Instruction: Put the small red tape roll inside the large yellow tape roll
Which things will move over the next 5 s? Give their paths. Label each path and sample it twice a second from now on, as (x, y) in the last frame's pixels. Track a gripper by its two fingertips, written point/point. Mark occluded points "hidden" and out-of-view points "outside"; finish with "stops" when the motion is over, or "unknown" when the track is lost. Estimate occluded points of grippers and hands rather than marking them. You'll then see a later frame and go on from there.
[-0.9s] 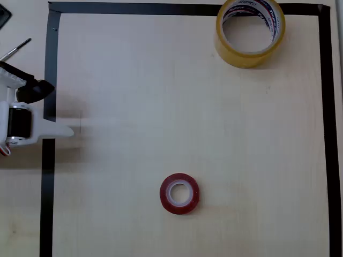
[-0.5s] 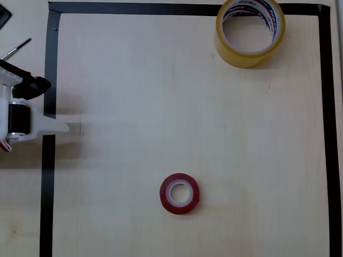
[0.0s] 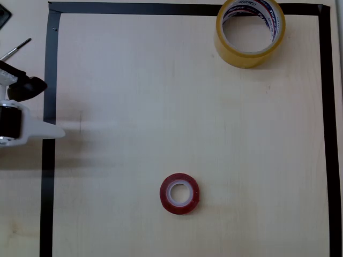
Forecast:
small red tape roll: (180, 194) (180, 194) (180, 194) (180, 194) (180, 194) (180, 194) (176, 185) (183, 132) (209, 51) (238, 29) (253, 19)
gripper: (64, 135)/(64, 135) (113, 167)/(113, 167) (145, 171)/(145, 171) (149, 172)/(161, 175) (151, 178)/(165, 183) (155, 182)/(171, 187) (160, 188)/(165, 189) (159, 132)/(164, 132) (197, 44)/(202, 41) (229, 31)/(234, 28) (248, 31)/(252, 28)

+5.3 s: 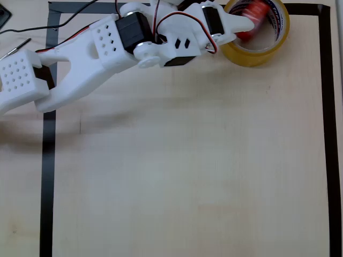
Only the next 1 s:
small red tape roll: (252, 20) (244, 25) (243, 27)
gripper: (241, 35)/(251, 29) (187, 16)/(188, 16) (133, 40)/(133, 40)

